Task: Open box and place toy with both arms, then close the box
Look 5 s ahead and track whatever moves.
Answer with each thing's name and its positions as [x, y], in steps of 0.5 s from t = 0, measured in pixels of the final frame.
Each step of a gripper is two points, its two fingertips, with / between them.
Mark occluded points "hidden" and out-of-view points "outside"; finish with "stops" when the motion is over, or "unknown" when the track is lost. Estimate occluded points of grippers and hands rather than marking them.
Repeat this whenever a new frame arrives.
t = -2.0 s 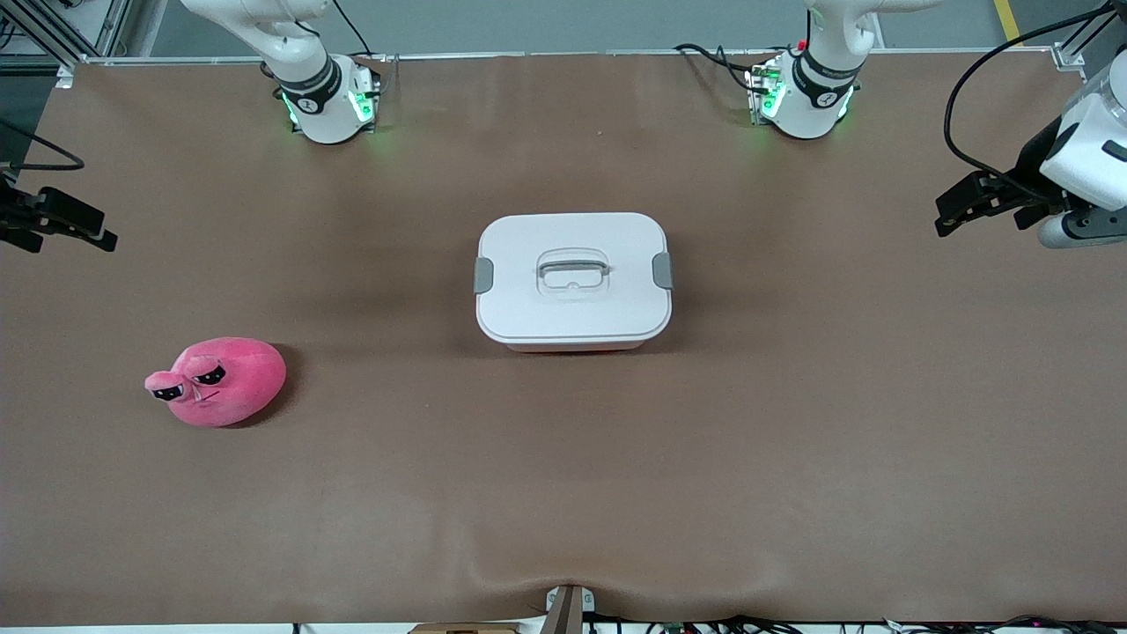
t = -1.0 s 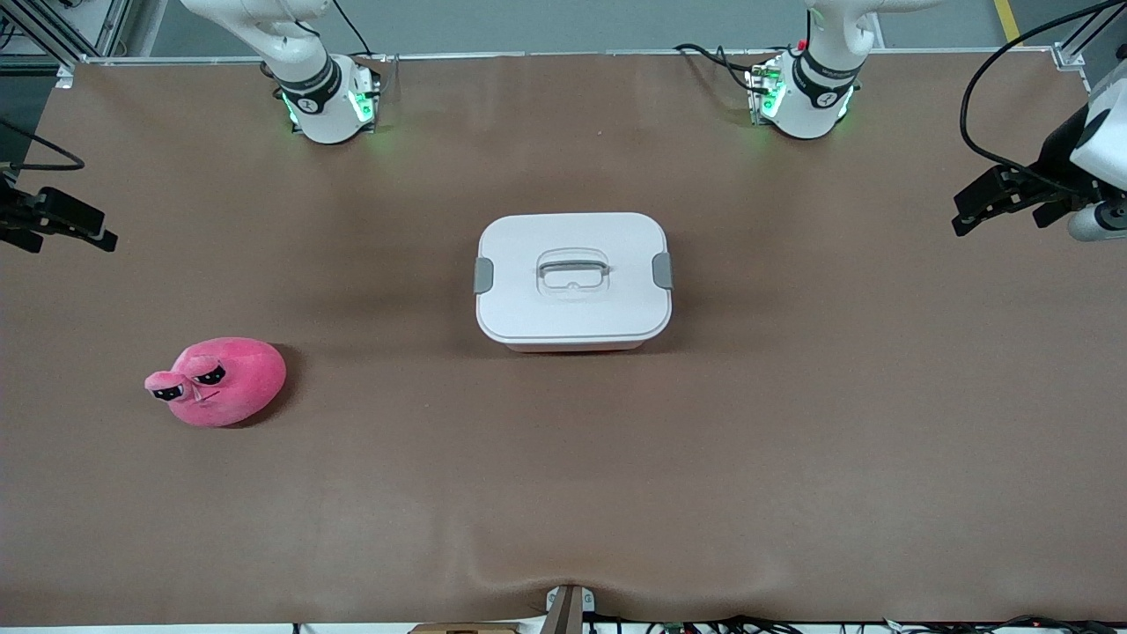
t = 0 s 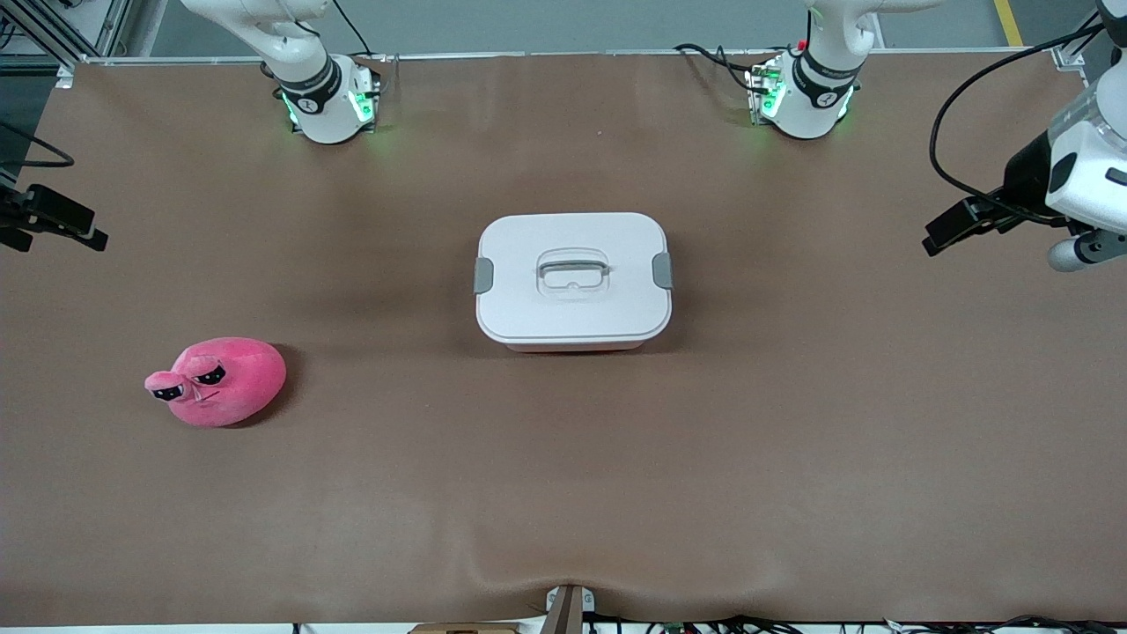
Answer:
robot's left gripper: [928, 251]/[992, 229] [857, 248]/[909, 212] [813, 252]/[854, 206] [759, 244]/[793, 192] [698, 250]/[720, 195] [649, 263]/[660, 207] [609, 270]/[612, 217] [591, 278]/[590, 226] [580, 284]/[576, 236] [571, 289]/[567, 242] [568, 285]/[565, 248]
robot's right gripper: [32, 245]/[103, 244] [42, 249]/[112, 248] [43, 251]/[112, 250] [43, 251]/[112, 250] [40, 251]/[109, 250] [38, 250]/[108, 250] [62, 271]/[128, 271] [121, 311]/[181, 309] [129, 354]/[190, 345] [157, 390]/[209, 359] [176, 381]/[223, 347]

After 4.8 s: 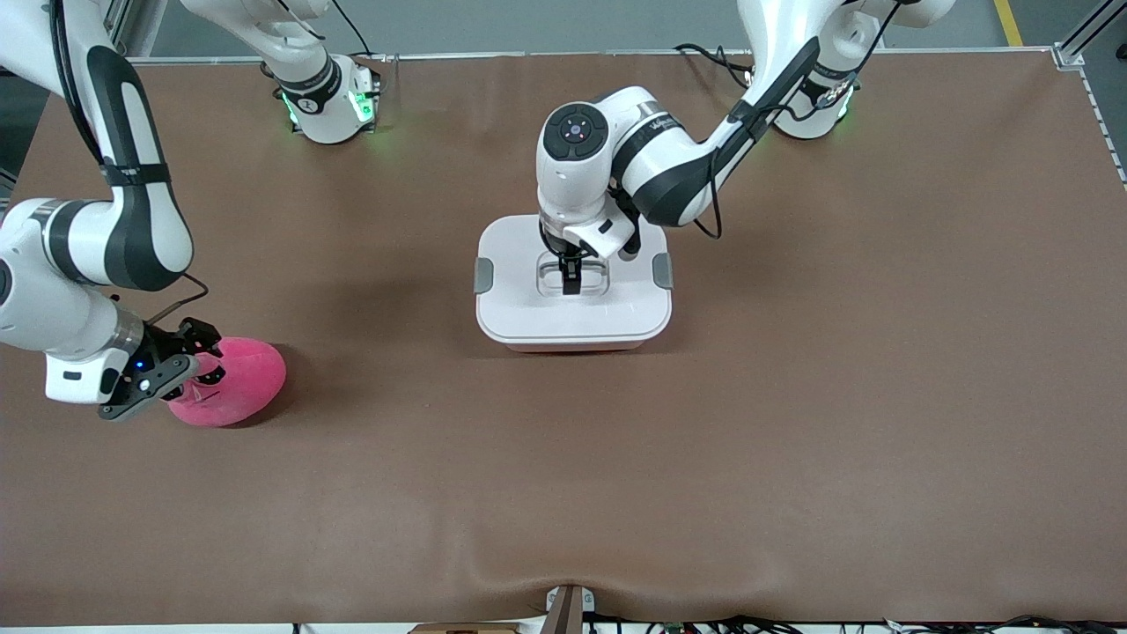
white box lid with handle: [572, 276] [572, 276] [572, 276] [577, 275] [621, 283] [668, 292] [716, 301] [768, 305] [821, 313] [845, 315] [849, 313]
pink plush toy: [222, 380] [223, 379] [224, 379] [225, 374] [238, 382] [251, 391] [264, 400] [322, 373] [411, 311] [458, 270] [489, 271]
robot's left gripper: [568, 287]/[565, 244] [568, 277]/[567, 258] [569, 270]/[569, 266] [571, 268]/[571, 265] [586, 267]/[585, 263] [629, 277]/[629, 273] [708, 293]/[708, 289] [767, 299]/[767, 295] [823, 307]/[823, 302] [848, 308]/[847, 304] [851, 308]/[851, 303]
robot's right gripper: [166, 387]/[215, 354] [181, 374]/[227, 340] [189, 367]/[229, 336] [198, 357]/[219, 341] [204, 355]/[210, 350] [199, 375]/[204, 370] [231, 376]/[233, 369] [291, 341]/[288, 334] [400, 269]/[394, 264] [461, 228]/[456, 222] [494, 225]/[490, 220]

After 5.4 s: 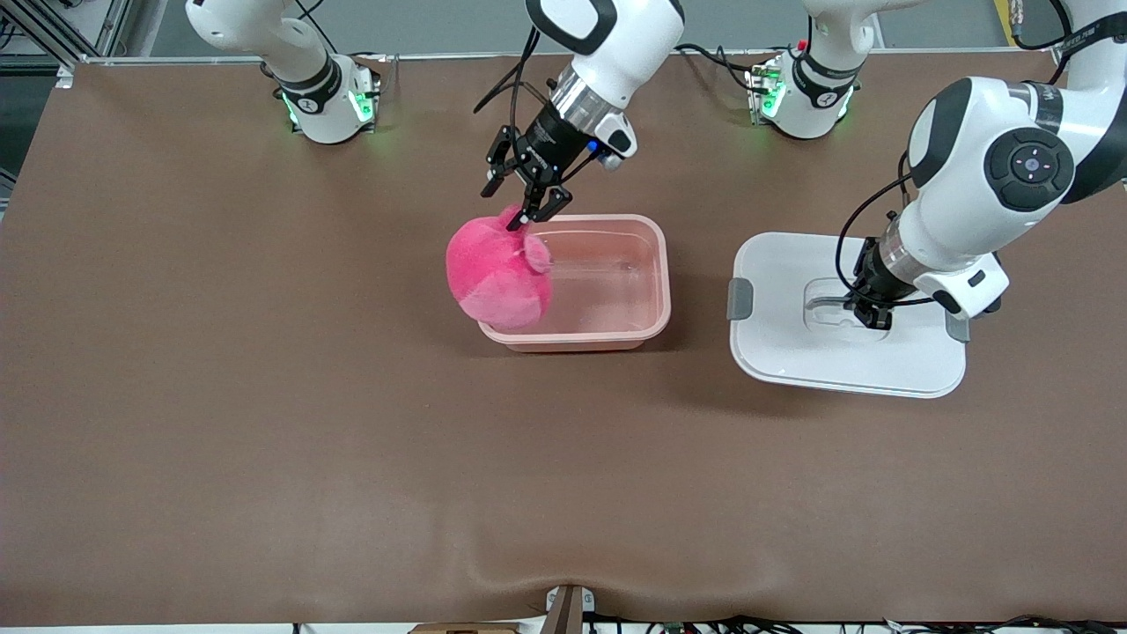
white box lid with handle: [849, 313] [847, 313] [847, 313] [834, 309] [773, 291] [717, 274] [654, 258] [623, 251] [589, 250] [577, 259] [575, 266]
pink plush toy: [498, 271] [599, 284] [592, 285] [592, 285] [592, 285] [592, 285] [592, 285] [592, 285] [592, 285] hidden hidden
robot's left gripper: [850, 307]/[850, 303] [850, 307]/[849, 303] [850, 307]/[850, 302] [841, 303]/[841, 299] [771, 282]/[771, 278] [720, 265]/[720, 261] [655, 253]/[655, 249] [623, 243]/[623, 239] [580, 242]/[580, 238] [571, 248]/[571, 244] [574, 259]/[573, 255]
robot's right gripper: [508, 228]/[486, 198] [487, 231]/[459, 182] [372, 308]/[363, 250] [220, 415]/[240, 352] [82, 479]/[148, 429] [151, 460]/[212, 435] [209, 418]/[259, 401] [212, 349]/[261, 335] [170, 277]/[222, 262] [78, 241]/[141, 232] [25, 234]/[97, 230]

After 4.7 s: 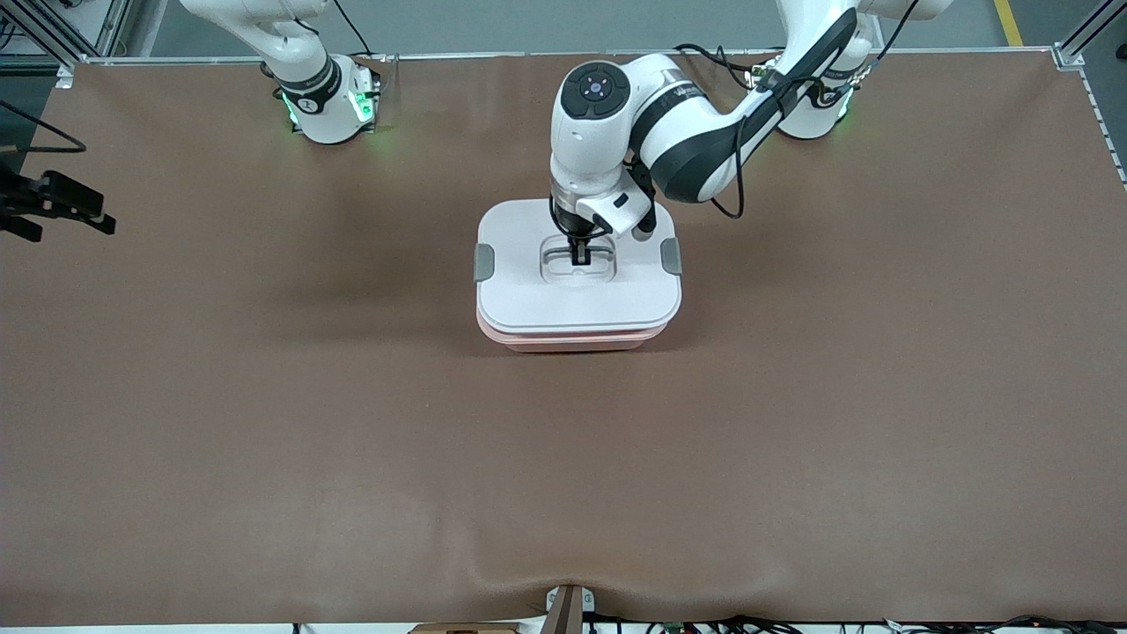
robot's left gripper: [575, 255]/[574, 251] [571, 258]/[570, 254] [569, 258]/[568, 254] [570, 262]/[570, 258] [570, 266]/[570, 262] [569, 267]/[569, 264] [570, 270]/[569, 267] [573, 282]/[572, 264] [598, 293]/[593, 245] [638, 310]/[637, 258] [702, 329]/[708, 273]

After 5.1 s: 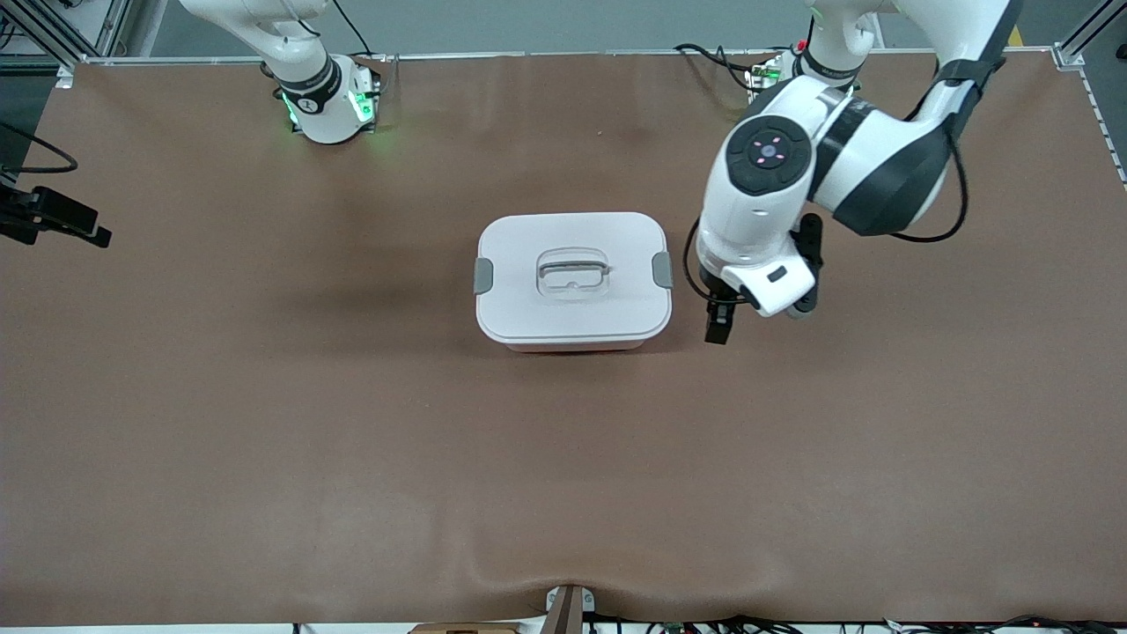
robot's left gripper: [713, 332]/[720, 275] [781, 349]/[797, 292] [821, 355]/[853, 303] [863, 352]/[908, 308] [964, 324]/[1025, 286] [1011, 288]/[1079, 252] [1033, 213]/[1106, 184] [1006, 183]/[1082, 167] [1008, 187]/[1087, 178] [1000, 196]/[1077, 189] [991, 198]/[1068, 192]

